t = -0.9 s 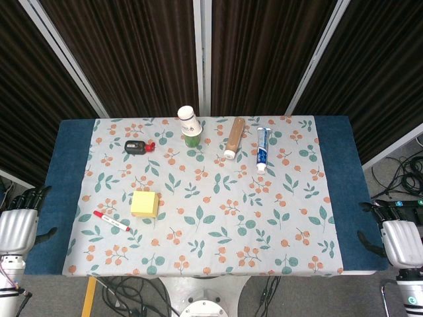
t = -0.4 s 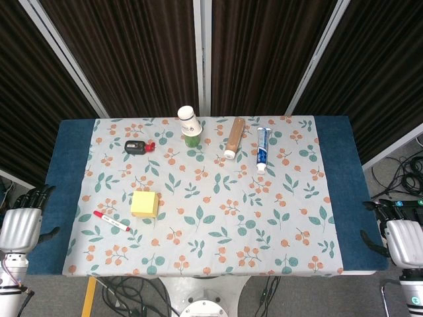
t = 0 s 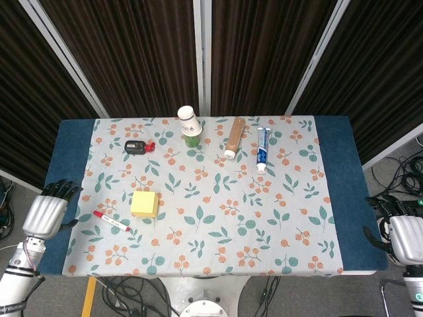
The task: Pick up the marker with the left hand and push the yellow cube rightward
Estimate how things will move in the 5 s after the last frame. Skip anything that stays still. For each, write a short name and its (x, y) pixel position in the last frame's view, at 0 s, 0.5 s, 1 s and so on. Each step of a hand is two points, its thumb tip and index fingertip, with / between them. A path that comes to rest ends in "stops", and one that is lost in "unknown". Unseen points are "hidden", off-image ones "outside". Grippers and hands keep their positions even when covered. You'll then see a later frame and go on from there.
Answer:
white marker with red cap: (111, 221) (111, 221) (111, 221) (111, 221) (111, 222) (110, 222) (109, 219) (101, 210) (101, 203) (117, 201) (133, 201)
yellow cube: (145, 204) (145, 204) (145, 204) (145, 204) (145, 204) (145, 204) (145, 204) (145, 204) (145, 204) (150, 204) (164, 206)
left hand: (78, 221)/(83, 189) (93, 221)/(102, 196) (102, 222)/(112, 204) (107, 222)/(115, 210) (107, 222)/(115, 212) (107, 223)/(114, 213) (104, 220)/(109, 212) (96, 213)/(99, 204) (97, 207)/(99, 198) (113, 205)/(116, 196) (129, 204)/(134, 196)

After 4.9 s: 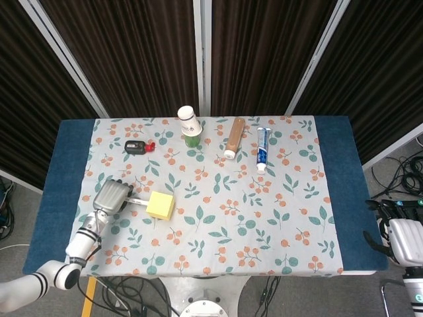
white marker with red cap: (130, 200) (146, 205) (161, 209) (161, 211) (165, 213) (181, 213) (190, 205) (168, 196) (146, 194) (138, 197) (138, 197)
yellow cube: (161, 205) (176, 211) (190, 215) (192, 214) (196, 214) (211, 212) (220, 206) stops
left hand: (126, 203)/(130, 195) (141, 209)/(147, 199) (156, 212)/(161, 202) (157, 214)/(162, 204) (161, 216)/(167, 206) (177, 215)/(183, 205) (186, 208)/(193, 198) (163, 200)/(168, 190) (142, 199)/(147, 183) (123, 201)/(127, 176) (79, 195)/(71, 162)

